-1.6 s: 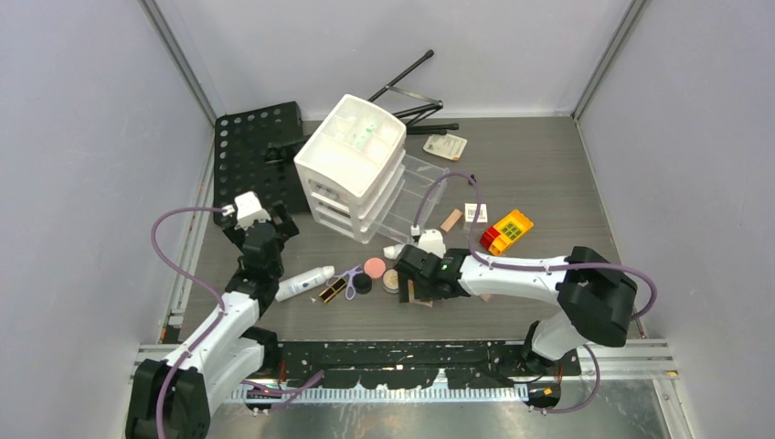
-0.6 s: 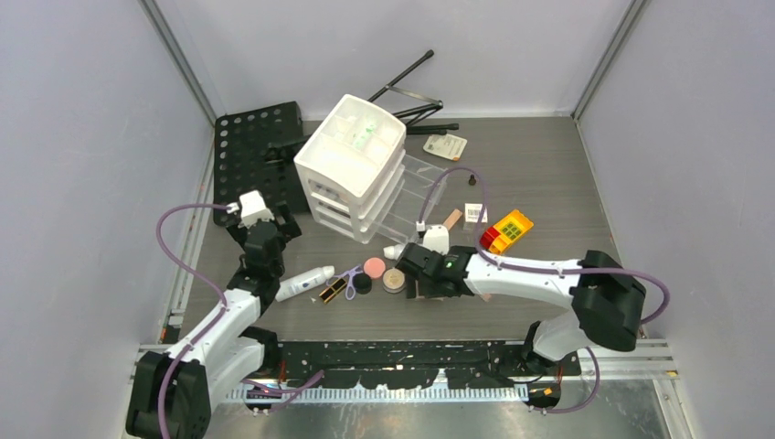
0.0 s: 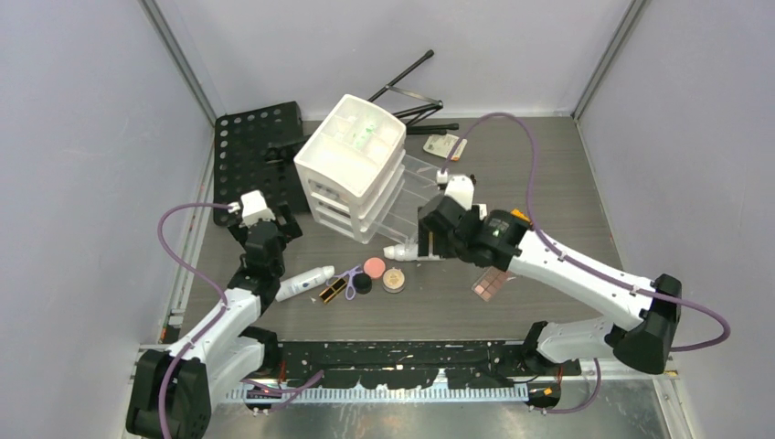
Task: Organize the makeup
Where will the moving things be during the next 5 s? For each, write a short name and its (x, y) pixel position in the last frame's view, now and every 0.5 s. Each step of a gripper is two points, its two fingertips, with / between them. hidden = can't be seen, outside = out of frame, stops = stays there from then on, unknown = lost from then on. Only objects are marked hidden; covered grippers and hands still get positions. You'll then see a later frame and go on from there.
small square colorful eyeshadow palette: (437, 245) (423, 223) (408, 201) (407, 200) (415, 188) stops
robot's right gripper: (424, 244)/(456, 242) (394, 204)/(423, 198) (395, 206)/(422, 200) (393, 204)/(421, 201) (402, 189)/(429, 196) (403, 179)/(427, 189) (402, 180)/(429, 190) (405, 159)/(435, 171) (463, 189)/(494, 203) (477, 241)/(509, 259) (477, 270)/(506, 288)

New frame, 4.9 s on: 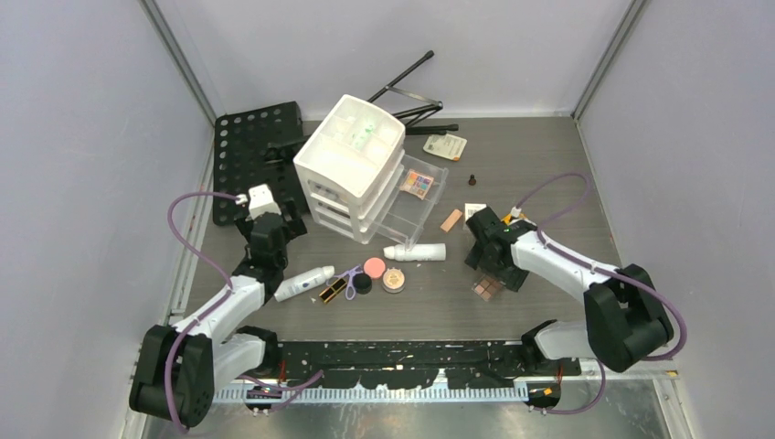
long brown eyeshadow palette: (494, 279) (493, 271) (492, 262) (478, 239) (419, 191) (402, 201) (396, 208) (397, 214) stops
robot's right gripper: (478, 269)/(508, 286) (480, 269)/(494, 279) (479, 267)/(497, 277) (477, 233)/(495, 244) (405, 183)/(424, 190) (391, 196)/(410, 202) (385, 203)/(404, 210) (387, 211)/(405, 217) (386, 214)/(406, 221) (385, 212)/(408, 219) (392, 198)/(415, 205)

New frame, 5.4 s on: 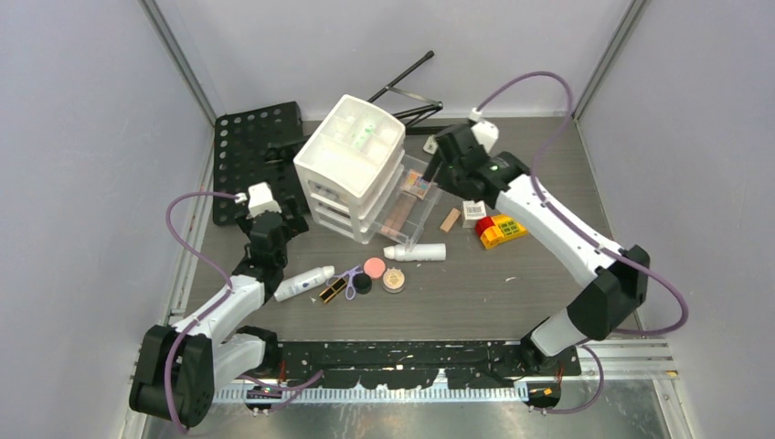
robot's right gripper: (430, 175)/(454, 186) (471, 198)/(493, 210) (471, 208)/(497, 216) (472, 206)/(502, 215) (478, 200)/(510, 209) (474, 198)/(506, 204) (469, 207)/(502, 211) (469, 201)/(501, 212) (468, 209)/(498, 223) (427, 218)/(460, 225) (380, 257)/(415, 254)

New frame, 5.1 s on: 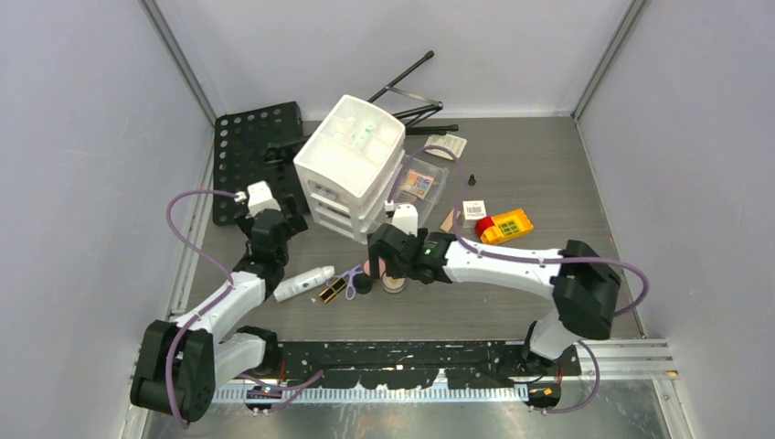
round beige powder compact: (394, 280) (394, 280) (394, 280) (394, 280) (394, 280) (399, 277) (410, 221) (412, 198) (405, 202) (406, 207) (407, 212)
robot's right gripper: (376, 266)/(410, 262) (377, 274)/(410, 269) (378, 282)/(408, 277) (382, 279)/(409, 274) (383, 279)/(408, 275) (389, 278)/(413, 274) (388, 224)/(415, 222) (401, 191)/(426, 190) (394, 198)/(418, 195) (396, 214)/(420, 208) (394, 215)/(423, 207)

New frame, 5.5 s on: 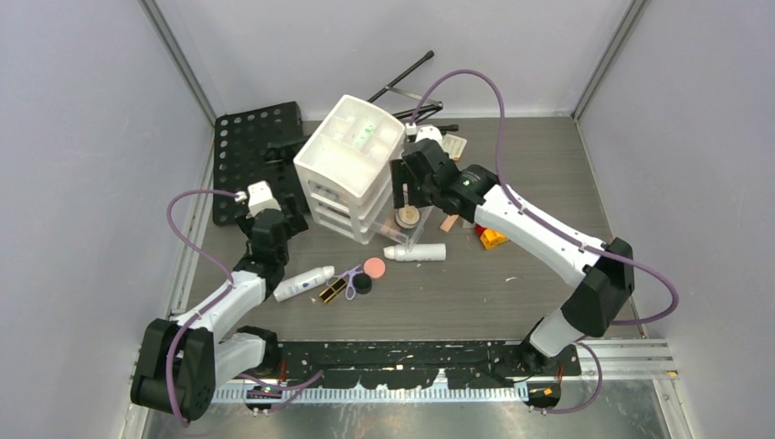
small round black jar: (362, 284) (362, 284) (362, 284) (362, 284) (362, 284) (362, 284) (366, 276) (389, 230) (394, 217) (389, 218) (384, 218)
robot's right gripper: (397, 197)/(427, 192) (373, 259)/(402, 246) (356, 282)/(379, 272) (350, 281)/(373, 273) (352, 283)/(373, 276) (354, 284)/(371, 278) (357, 272)/(375, 266) (379, 220)/(398, 215) (387, 199)/(405, 195) (376, 205)/(393, 200) (376, 213)/(392, 208)

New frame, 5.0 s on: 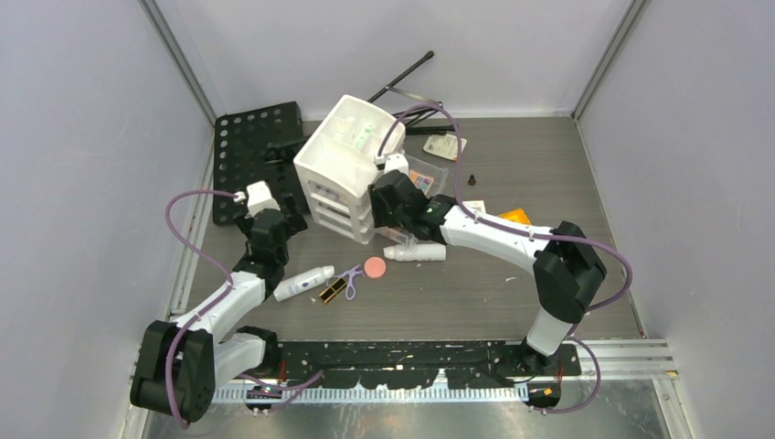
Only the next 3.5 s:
robot's right gripper: (375, 213)/(392, 209) (374, 214)/(390, 210) (372, 215)/(387, 211) (368, 217)/(391, 210) (373, 214)/(396, 206) (357, 250)/(379, 239) (373, 265)/(400, 262) (368, 258)/(395, 264)

